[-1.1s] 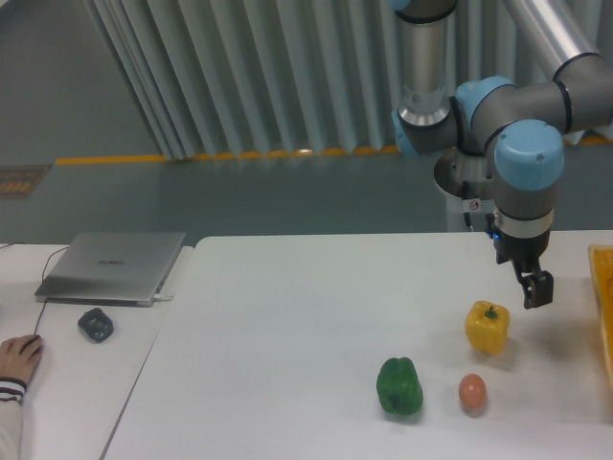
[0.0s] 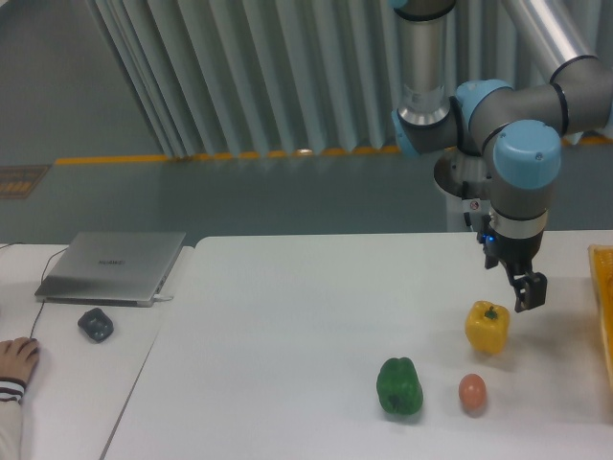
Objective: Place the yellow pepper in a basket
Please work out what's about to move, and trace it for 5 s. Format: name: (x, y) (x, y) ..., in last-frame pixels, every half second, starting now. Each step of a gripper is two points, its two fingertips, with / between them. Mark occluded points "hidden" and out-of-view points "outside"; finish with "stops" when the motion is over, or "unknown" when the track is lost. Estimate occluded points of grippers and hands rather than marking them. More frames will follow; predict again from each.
gripper: (522, 306)/(493, 267) (518, 317)/(477, 285) (526, 319)/(479, 291) (515, 324)/(468, 296) (512, 331)/(466, 302) (503, 336)/(459, 307) (511, 337)/(467, 308) (512, 339)/(468, 311) (519, 339)/(474, 311) (503, 333)/(484, 321) (504, 330)/(485, 317)

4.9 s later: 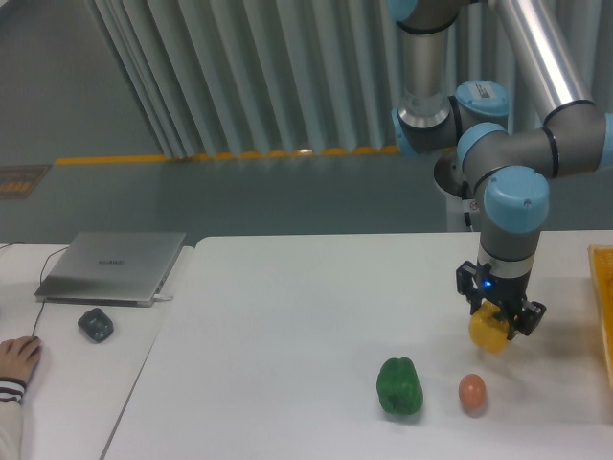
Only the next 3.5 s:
yellow bell pepper: (489, 327) (501, 310) (572, 305) (611, 307) hidden hidden hidden hidden
gripper: (503, 331)/(484, 318) (511, 314)/(492, 301) (579, 302)/(563, 285) outside outside outside outside/(609, 293) (592, 300)/(557, 263)

